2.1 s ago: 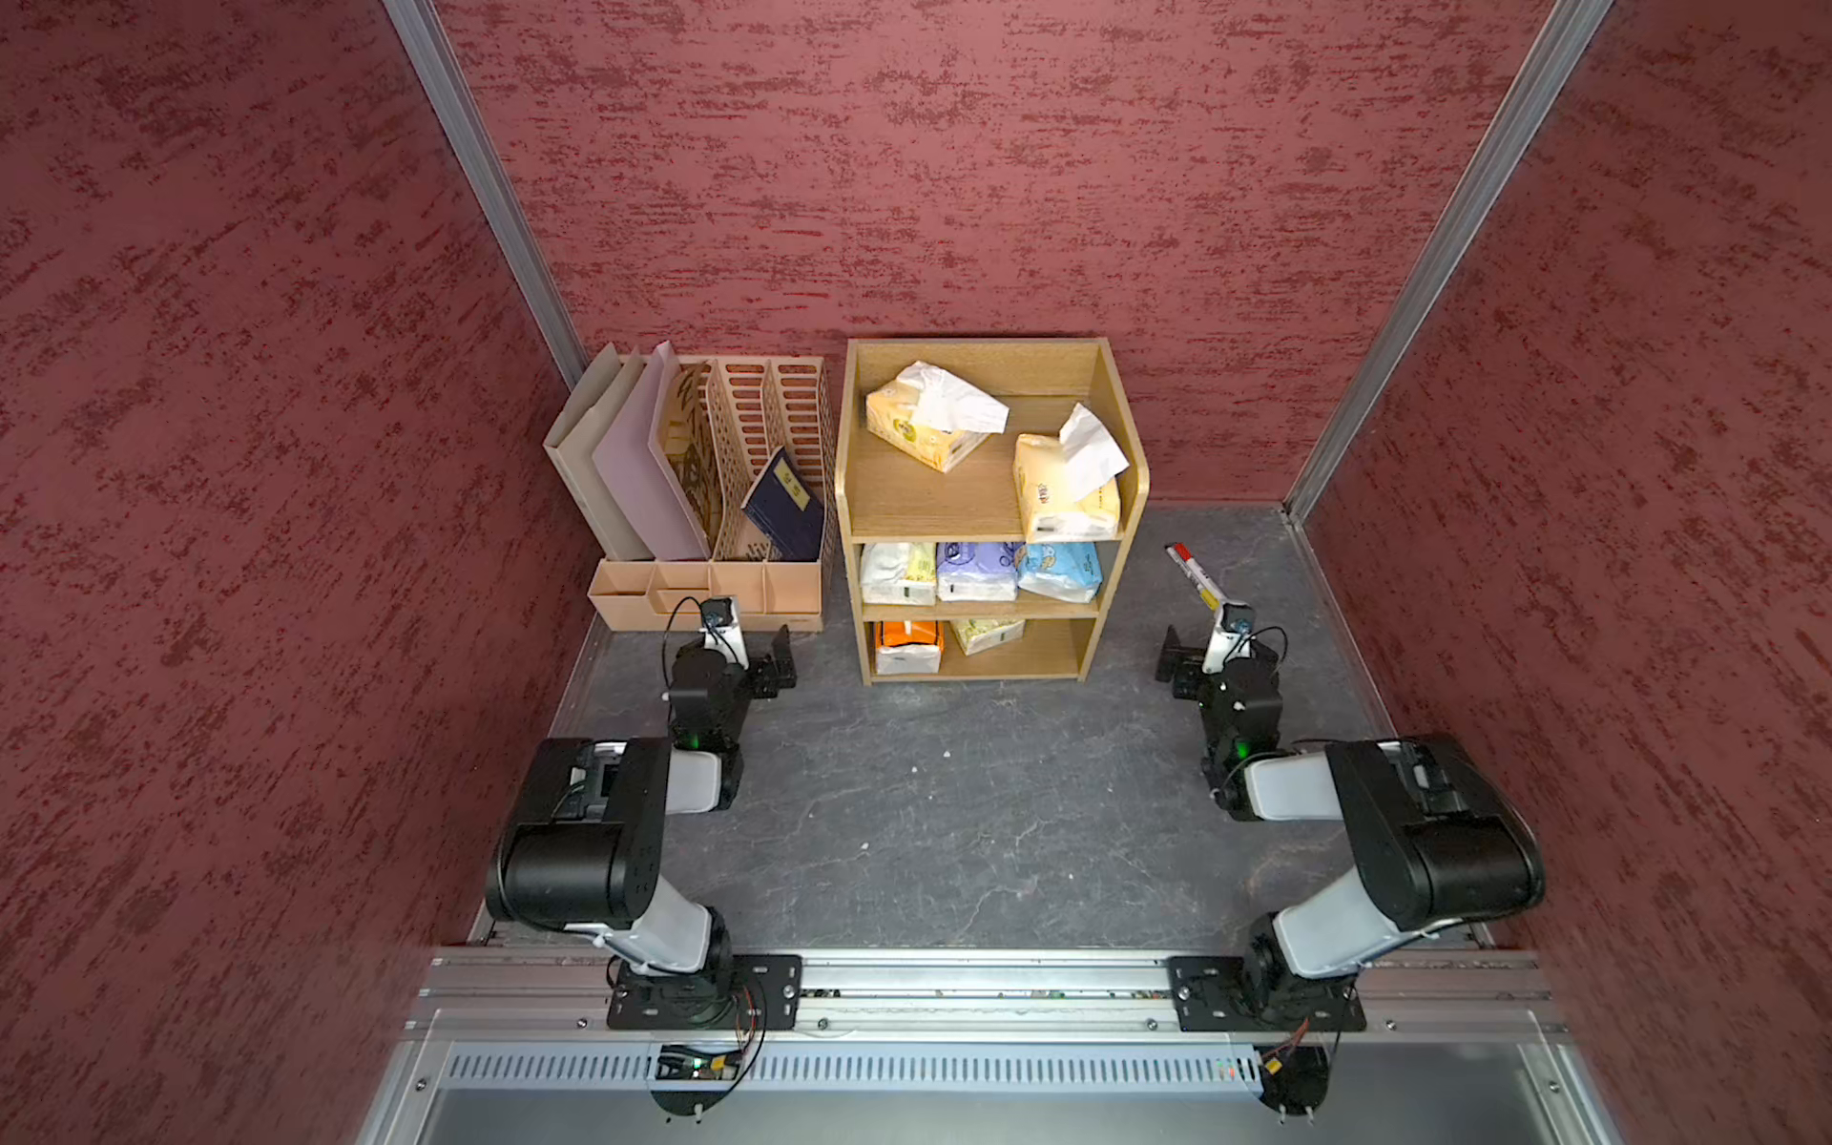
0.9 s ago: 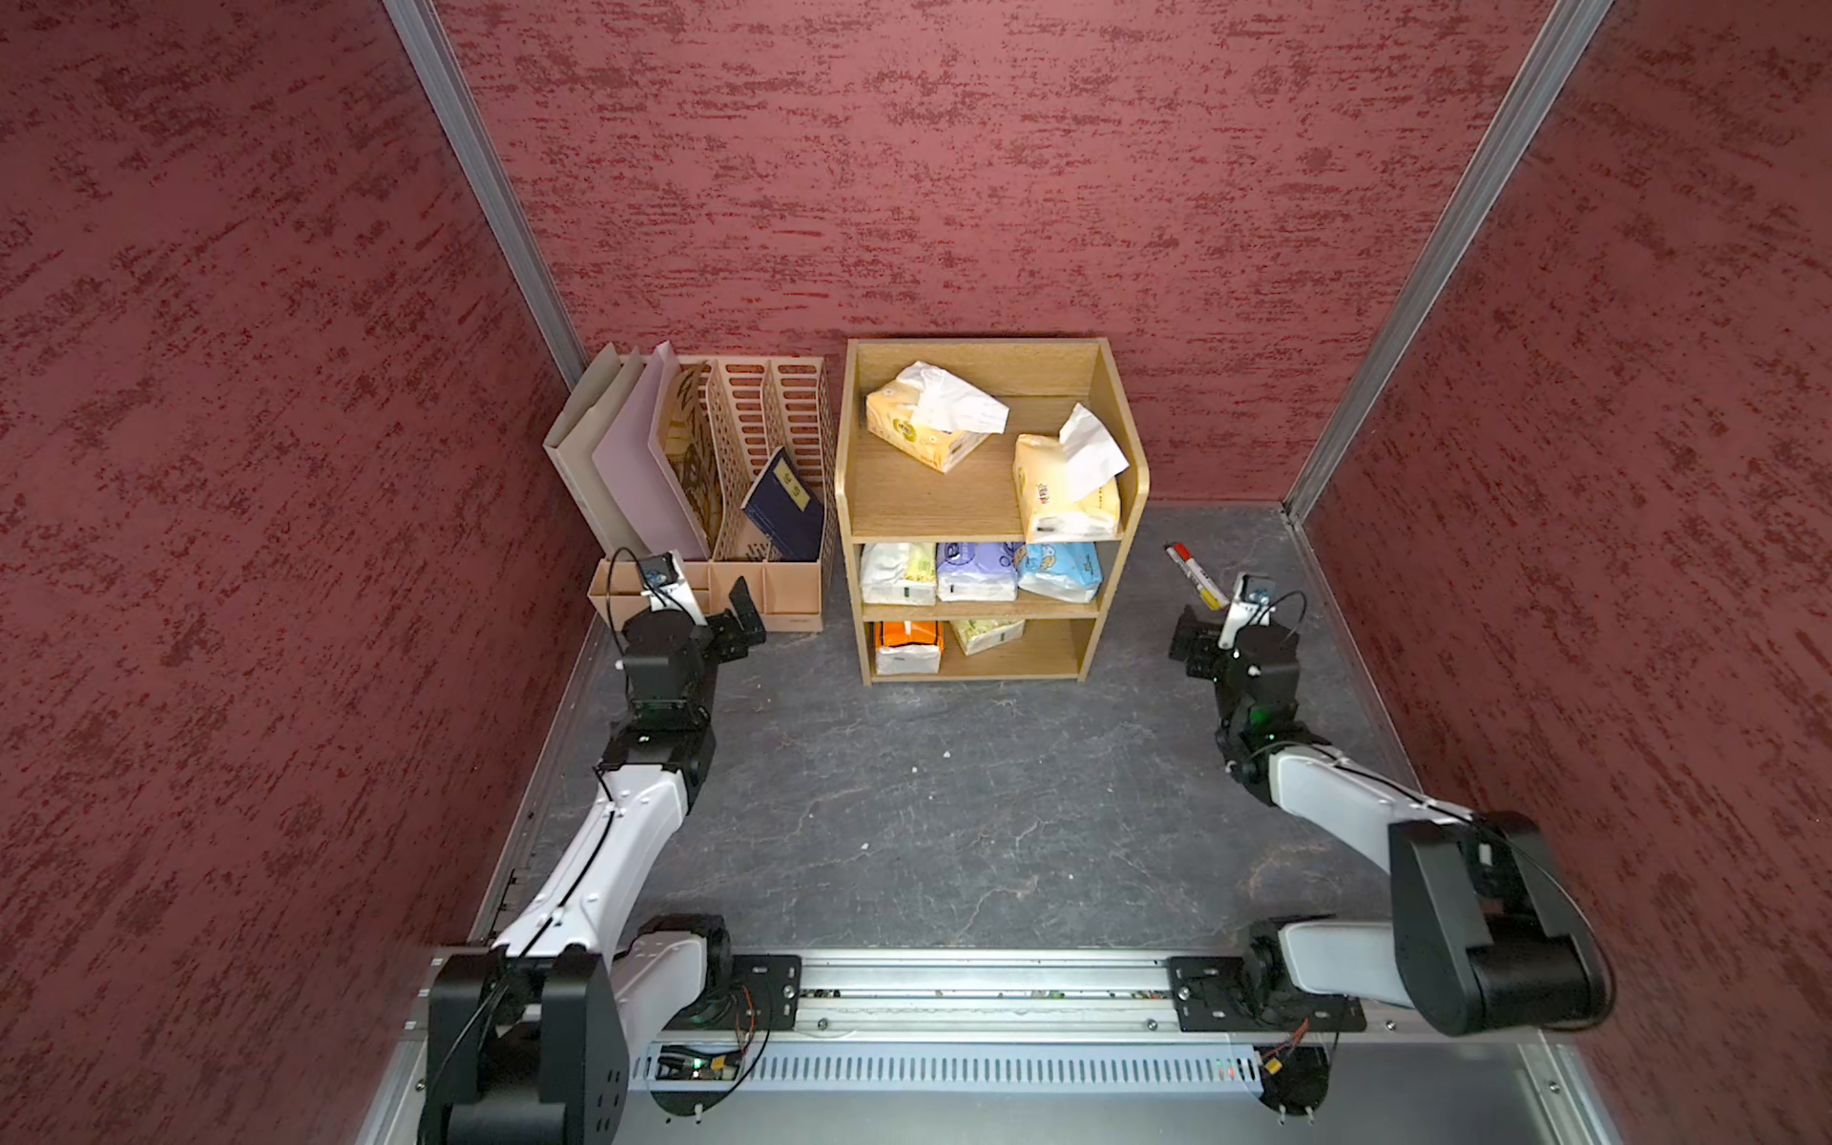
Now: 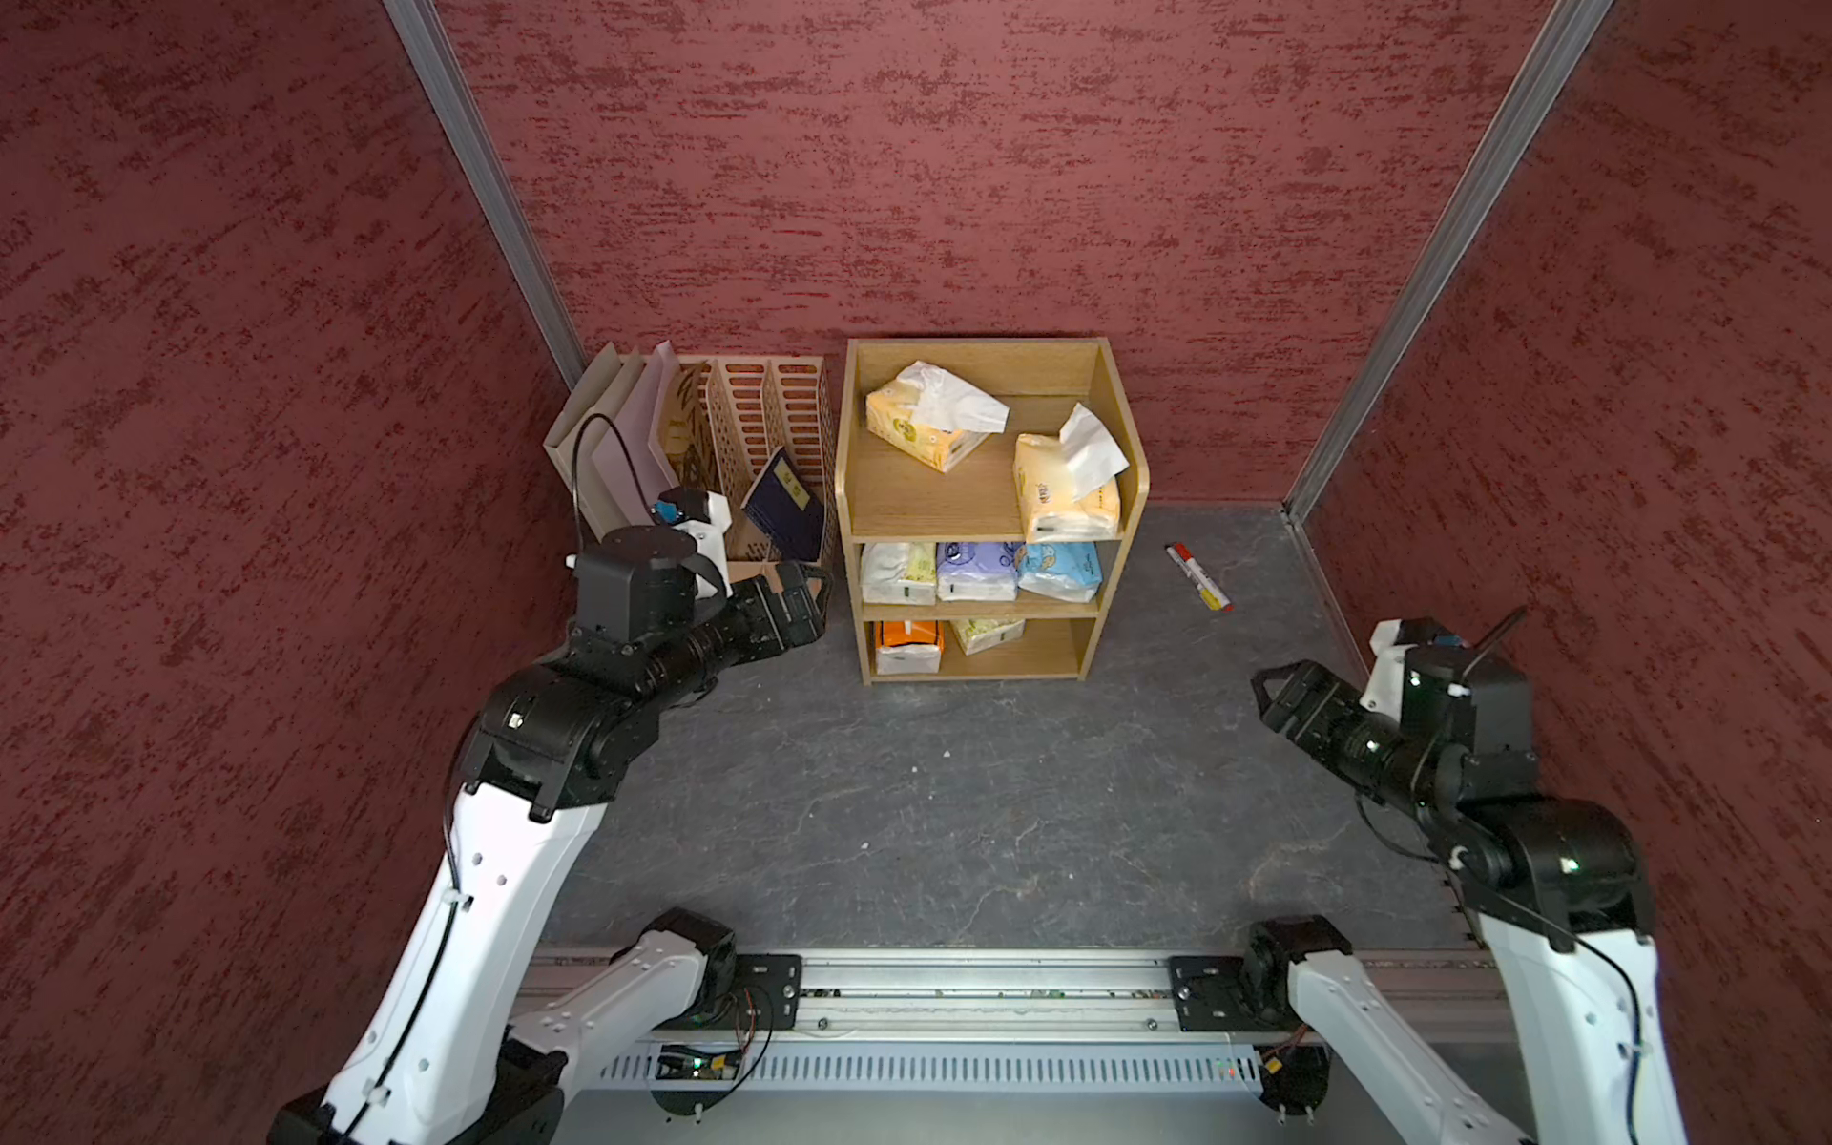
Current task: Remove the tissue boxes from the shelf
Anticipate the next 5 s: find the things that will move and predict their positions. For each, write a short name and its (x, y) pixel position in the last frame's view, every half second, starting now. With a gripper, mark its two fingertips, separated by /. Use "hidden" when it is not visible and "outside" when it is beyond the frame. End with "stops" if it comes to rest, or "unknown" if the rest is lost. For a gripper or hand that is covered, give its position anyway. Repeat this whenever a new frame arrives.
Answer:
orange-yellow tissue pack: (1068, 481) (1068, 481) (1068, 481) (1068, 481) (1068, 481) (1068, 481) (1065, 477) (1054, 472) (1025, 508) (982, 598) (867, 708)
robot's left gripper: (752, 598)/(830, 577) (818, 570)/(897, 553) (818, 529)/(900, 514) (769, 517)/(842, 489) (795, 535)/(858, 510) (819, 544)/(879, 523) (823, 540)/(883, 521) (827, 537)/(887, 519) (809, 526)/(873, 506) (720, 524)/(783, 487) (708, 546)/(767, 500)
robot's right gripper: (1252, 677)/(1311, 718) (1230, 658)/(1267, 701) (1107, 558)/(1151, 595) (999, 516)/(1068, 543) (1040, 512)/(1115, 542) (1029, 493)/(1101, 524) (1034, 507)/(1082, 524) (1069, 511)/(1070, 511) (1091, 536)/(1092, 536) (1017, 646)/(1018, 646) (902, 738)/(903, 738)

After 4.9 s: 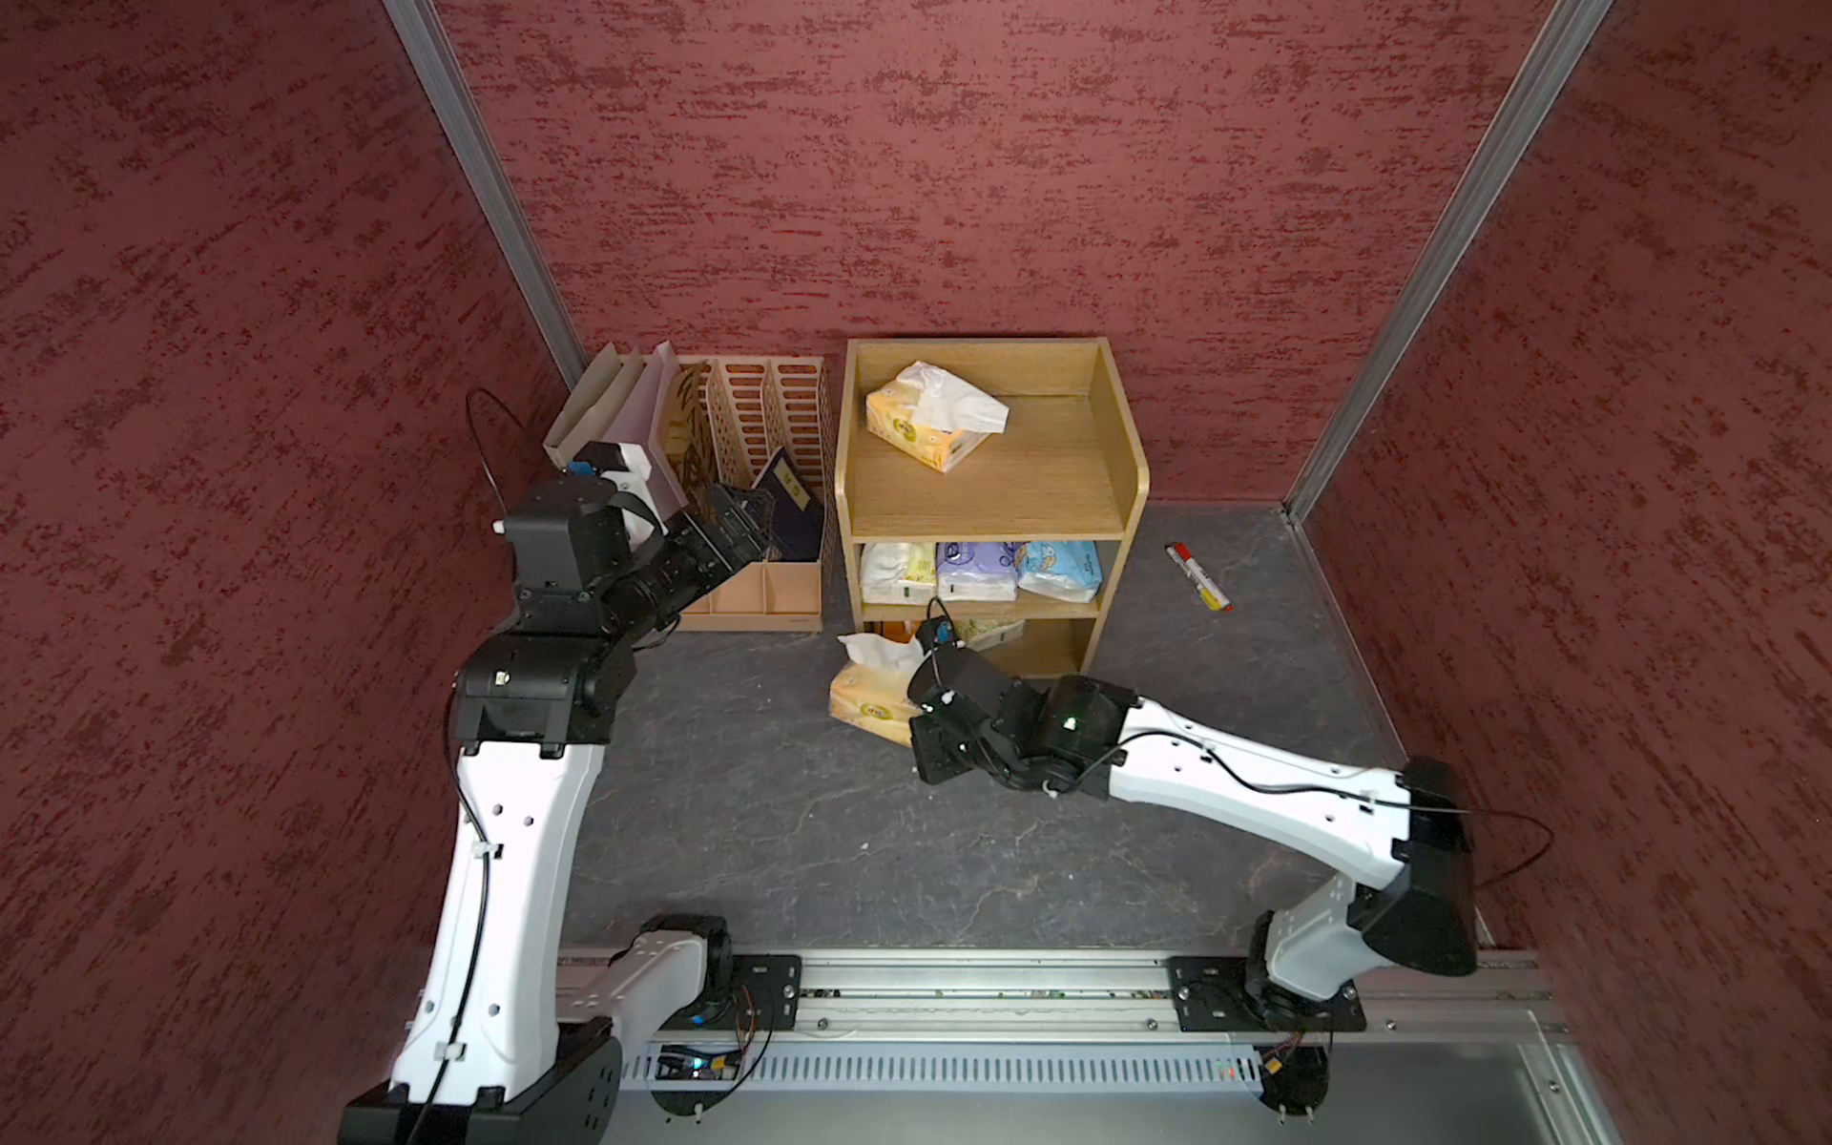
orange-yellow tissue pack: (879, 693) (821, 770) stops
orange-yellow tissue pack: (933, 418) (933, 418) (933, 418) (933, 418) (933, 418) (933, 418) (933, 418) (933, 418) (928, 416) (962, 425) (1005, 526)
robot's left gripper: (707, 543)/(768, 498) (721, 591)/(780, 542) (717, 601)/(777, 551) (729, 526)/(787, 479) (843, 446)/(909, 420) (767, 469)/(825, 436) (792, 467)/(845, 438) (812, 476)/(865, 449) (806, 477)/(861, 450) (777, 490)/(837, 458) (758, 515)/(820, 477)
robot's right gripper: (923, 728)/(923, 728) (864, 792)/(865, 791) (863, 797)/(888, 779) (888, 702)/(932, 681) (931, 486)/(996, 486) (944, 453)/(1004, 473) (936, 423)/(991, 447) (933, 431)/(976, 449) (955, 434)/(956, 435) (999, 440)/(1001, 441) (1046, 547)/(1047, 547)

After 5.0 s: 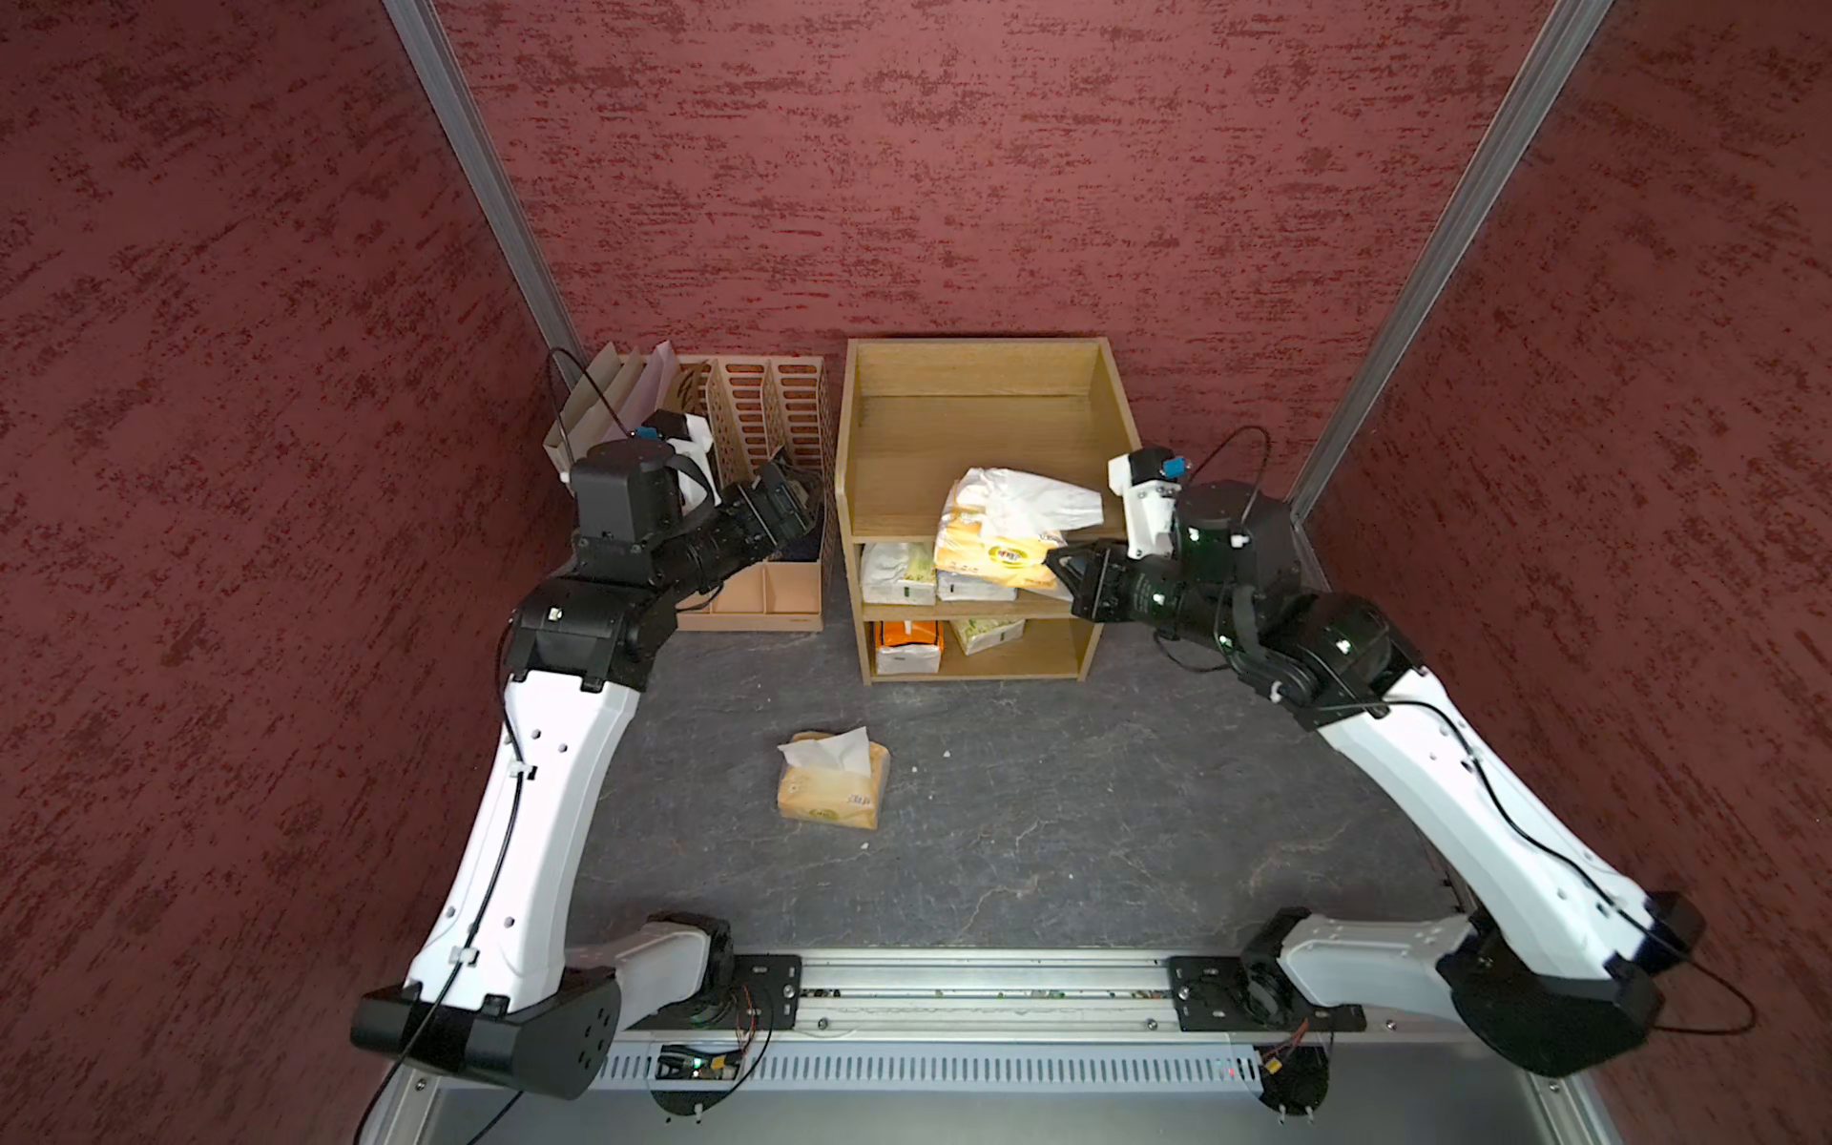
orange-yellow tissue pack: (1008, 532) (1053, 653) (1013, 756) (950, 778) (933, 794) stops
robot's left gripper: (758, 519)/(820, 481) (820, 569)/(886, 533) (784, 642)/(855, 607) (784, 667)/(856, 630) (762, 671)/(833, 633) (778, 561)/(851, 523) (806, 504)/(872, 474) (819, 521)/(885, 498) stops
robot's right gripper: (1052, 558)/(1053, 558) (1099, 684)/(1100, 684) (1047, 775)/(1048, 775) (975, 801)/(976, 800) (986, 786)/(1028, 784) (990, 739)/(1033, 749) (906, 629)/(942, 652) (922, 583)/(950, 612) (913, 566)/(940, 595) (912, 563)/(939, 592) (924, 574)/(928, 578)

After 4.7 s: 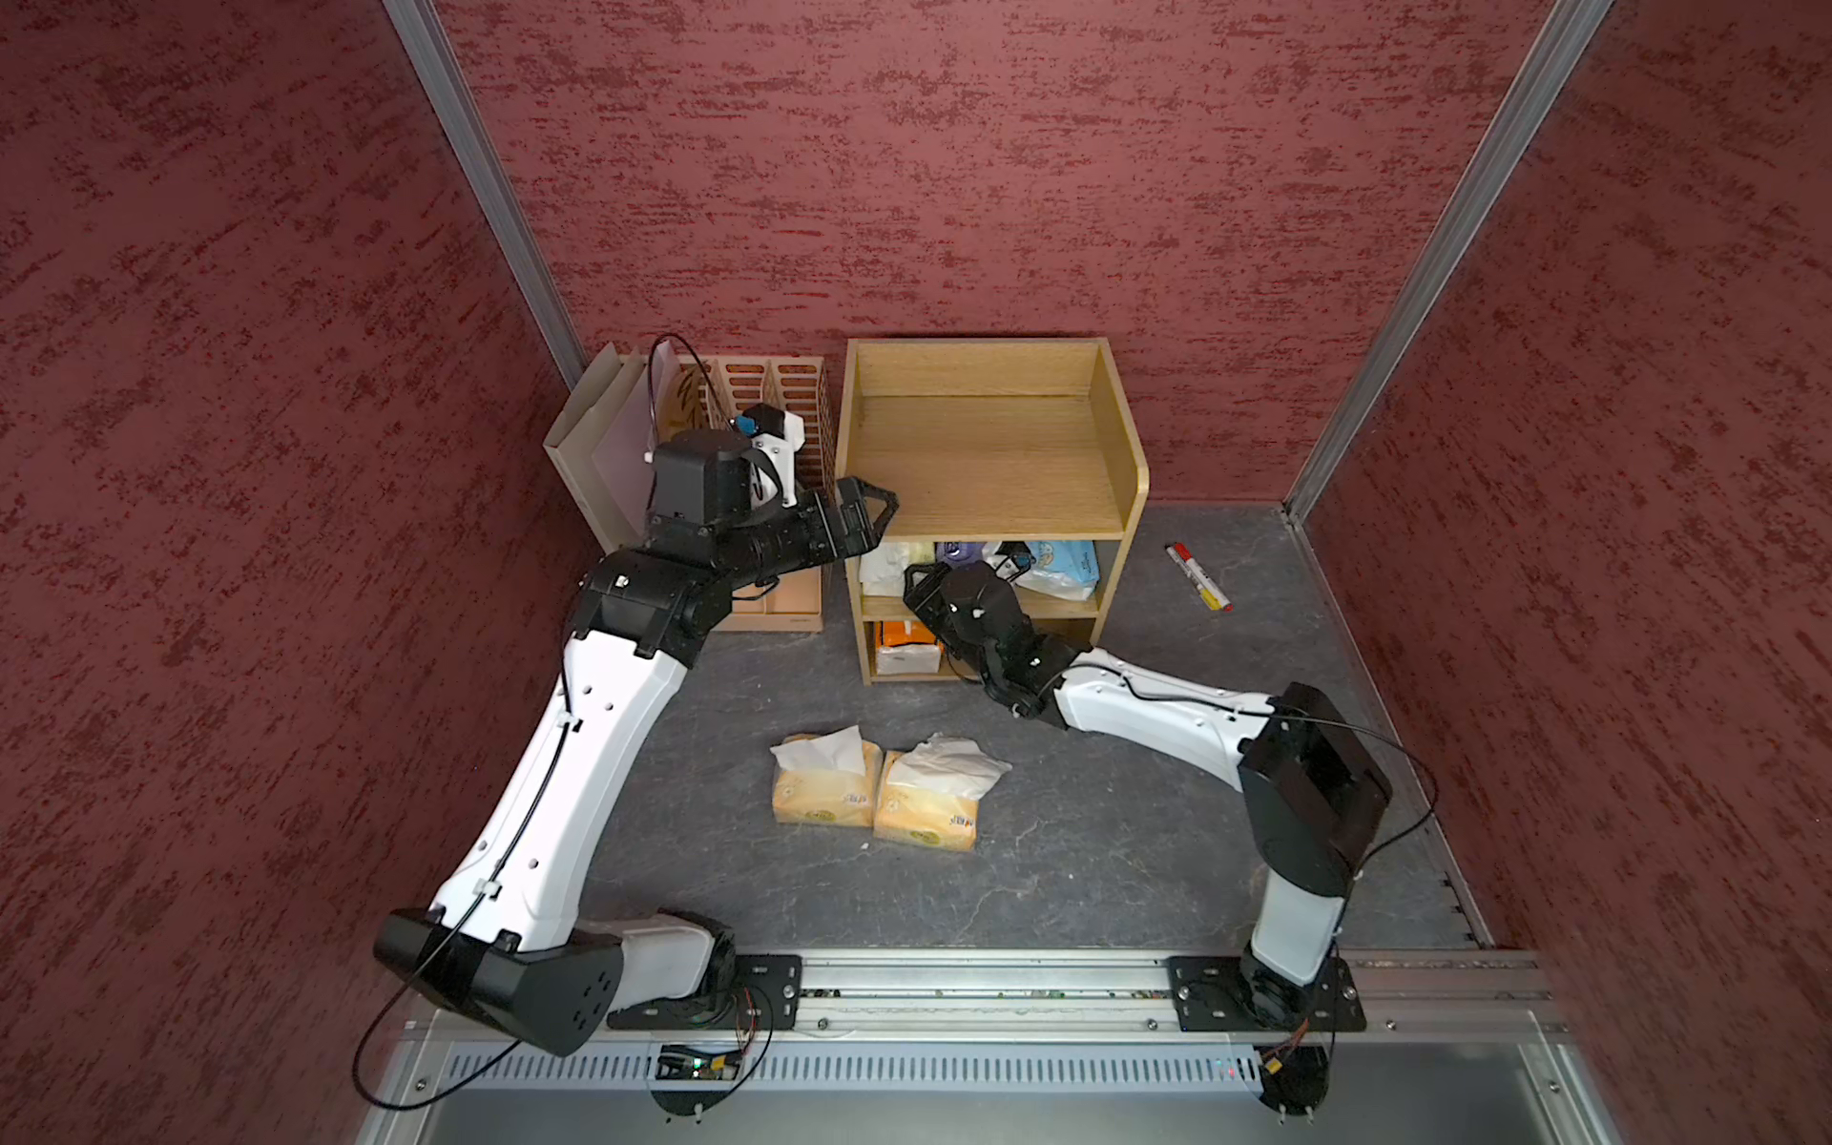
pale yellow-green tissue pack: (896, 564) (899, 571) (902, 578) (904, 583) (902, 581) (899, 579) (904, 638) (910, 713) (919, 736) stops
robot's left gripper: (829, 519)/(894, 501) (828, 519)/(894, 501) (822, 517)/(889, 499) (821, 518)/(888, 501) (822, 518)/(888, 501) (819, 518)/(886, 500) (805, 516)/(874, 498) (803, 517)/(872, 498) (768, 511)/(836, 487) (771, 527)/(836, 499) (772, 529)/(836, 501)
robot's right gripper: (914, 567)/(937, 592) (927, 579)/(928, 580) (943, 611)/(950, 616) (930, 603)/(962, 624) (906, 598)/(933, 614) (921, 609)/(921, 609) (949, 636)/(956, 639) (918, 617)/(952, 634) (933, 666)/(978, 679) (918, 727)/(980, 745) (885, 723)/(955, 737)

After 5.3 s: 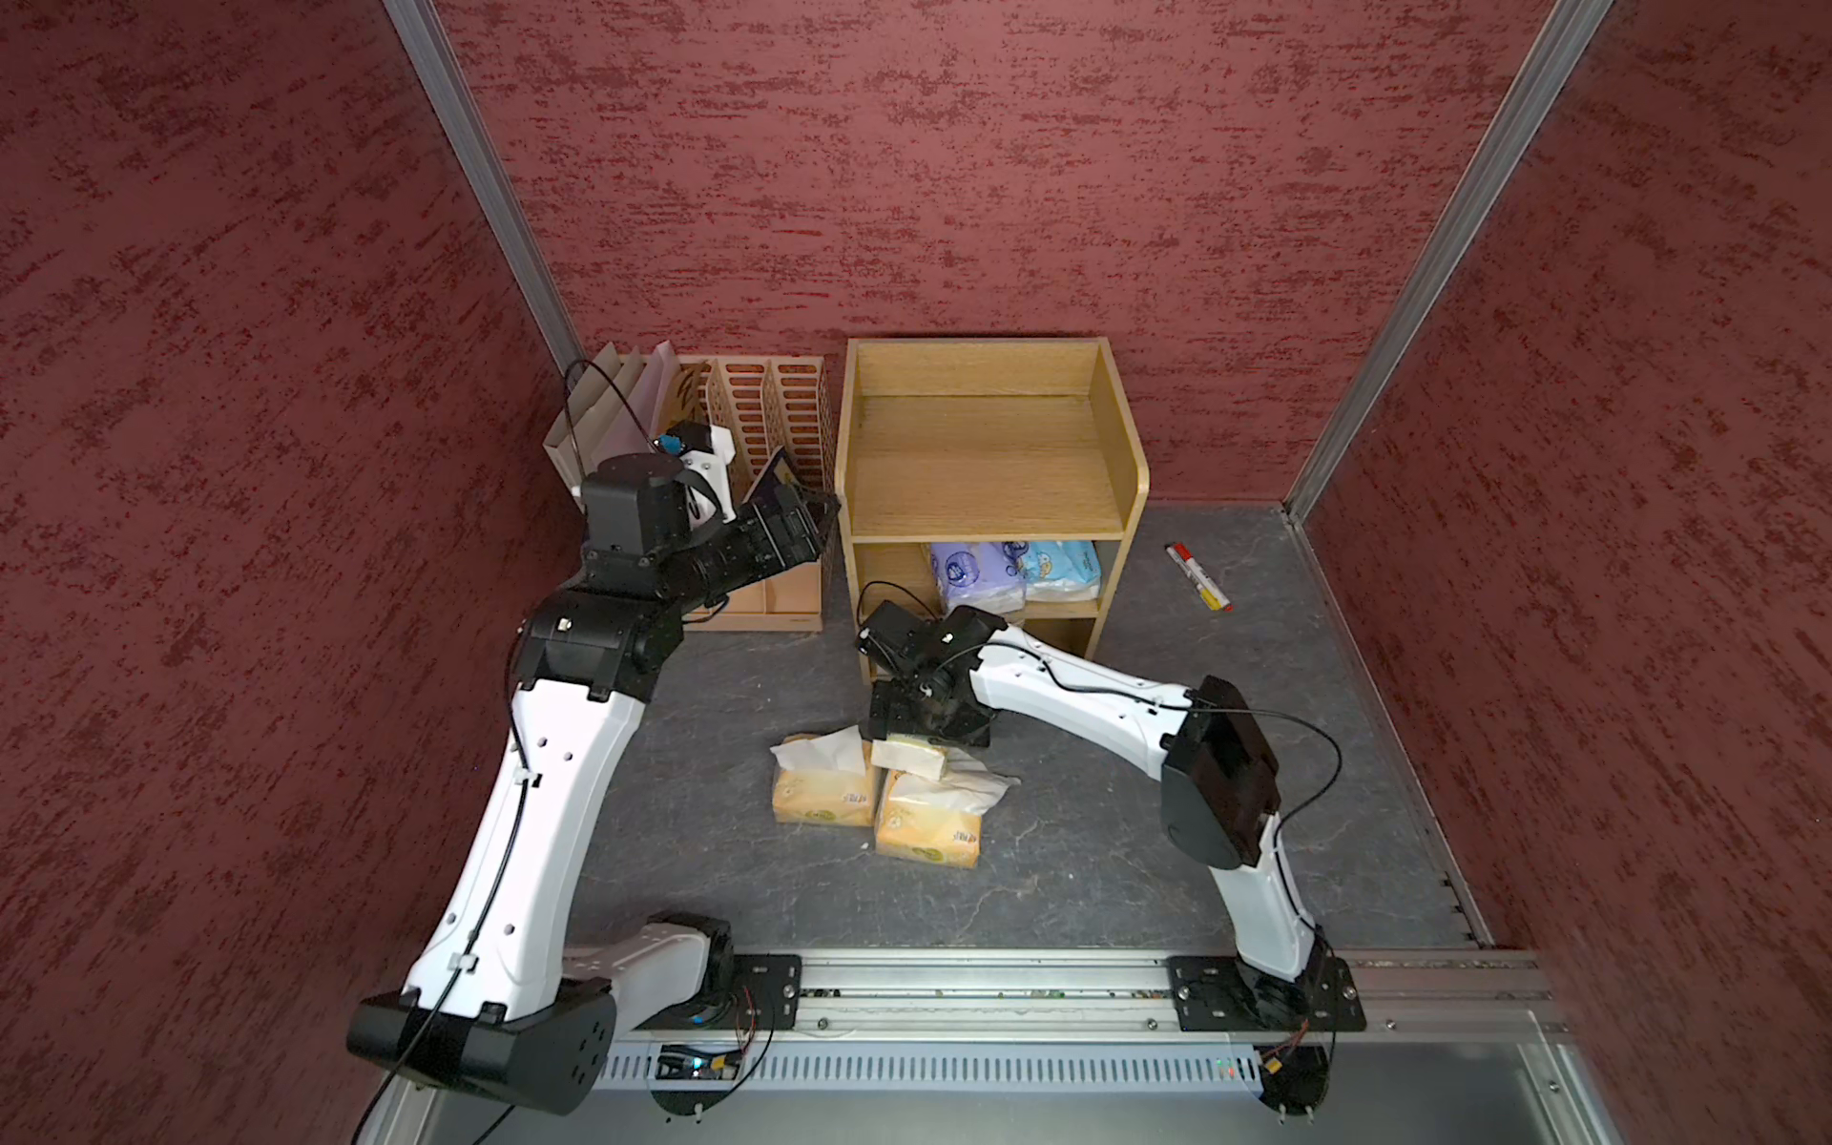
orange-yellow tissue pack: (936, 813) (936, 814) (936, 816) (933, 818) (910, 833) stops
pale yellow-green tissue pack: (913, 736) (937, 728) (960, 720) (980, 748) (979, 787) (1022, 816) (1071, 830) (1071, 827) (1005, 807) stops
robot's left gripper: (771, 529)/(835, 502) (770, 529)/(833, 502) (771, 529)/(834, 502) (785, 519)/(847, 494) (801, 515)/(864, 492) (804, 513)/(868, 493) (807, 522)/(870, 502) (824, 523)/(886, 503) (828, 522)/(890, 502) (822, 486)/(885, 466) (826, 476)/(887, 456)
robot's right gripper: (886, 731)/(958, 738) (906, 754)/(951, 758) (958, 747)/(971, 748) (1024, 785)/(1033, 790) (979, 834)/(990, 840) (1024, 774)/(1081, 793) (1051, 803)/(1115, 818) (1099, 832)/(1150, 858) (1002, 799)/(1045, 814) (1016, 705)/(1061, 728) (973, 604)/(1005, 635)

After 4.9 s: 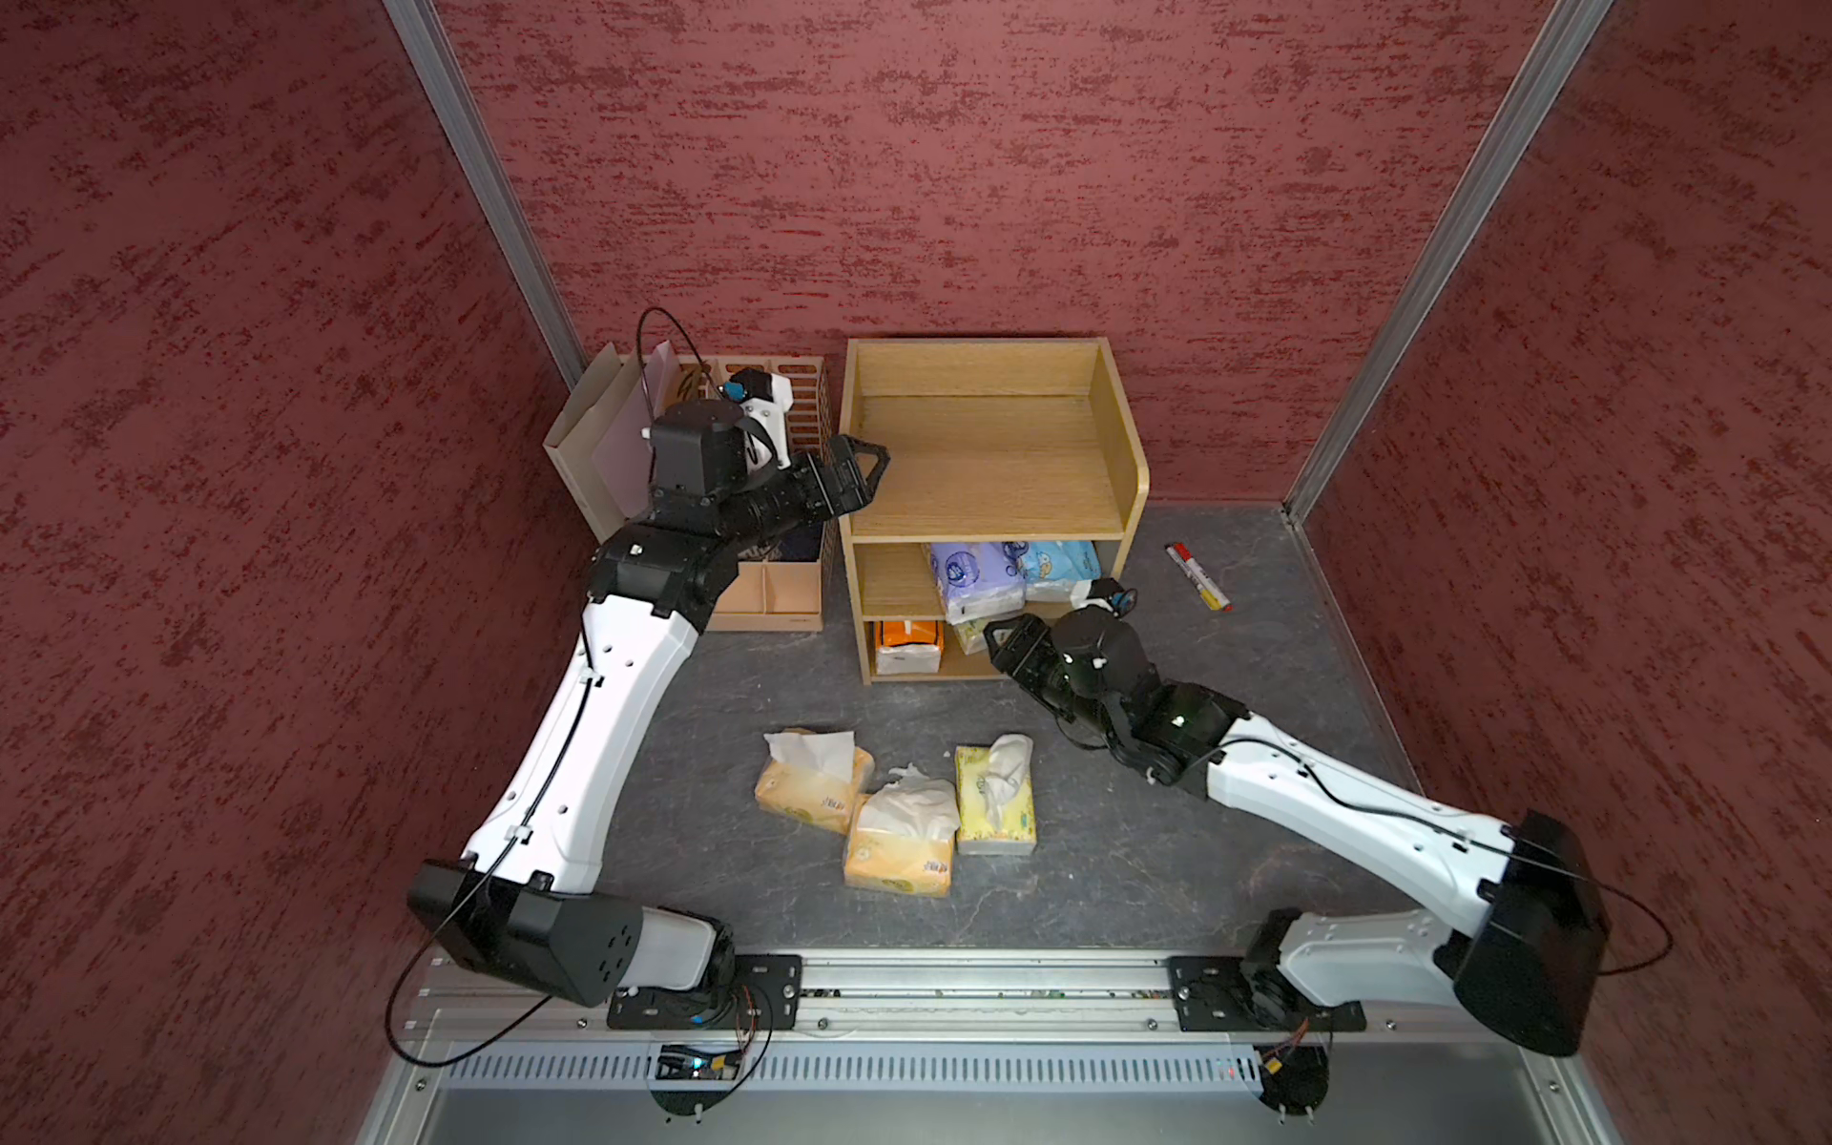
purple tissue pack: (979, 578) (979, 578) (974, 573) (955, 572) (1011, 597) (1093, 700) (1098, 769) (1097, 792) (1099, 796) (1095, 806) (1087, 814)
robot's left gripper: (823, 475)/(885, 455) (832, 475)/(893, 456) (838, 479)/(898, 461) (839, 479)/(899, 461) (826, 480)/(889, 459) (813, 487)/(877, 464) (828, 489)/(893, 468) (803, 500)/(865, 475) (799, 520)/(858, 491) (801, 526)/(861, 500) (815, 527)/(876, 502)
robot's right gripper: (989, 627)/(1023, 656) (967, 570)/(999, 603) (959, 580)/(994, 612) (980, 599)/(980, 600) (1035, 614)/(1036, 614) (1129, 734)/(1129, 734) (1138, 811)/(1139, 811) (1149, 775)/(1192, 801) (1130, 742)/(1167, 763) (1099, 757)/(1134, 778) (1079, 749)/(1115, 780)

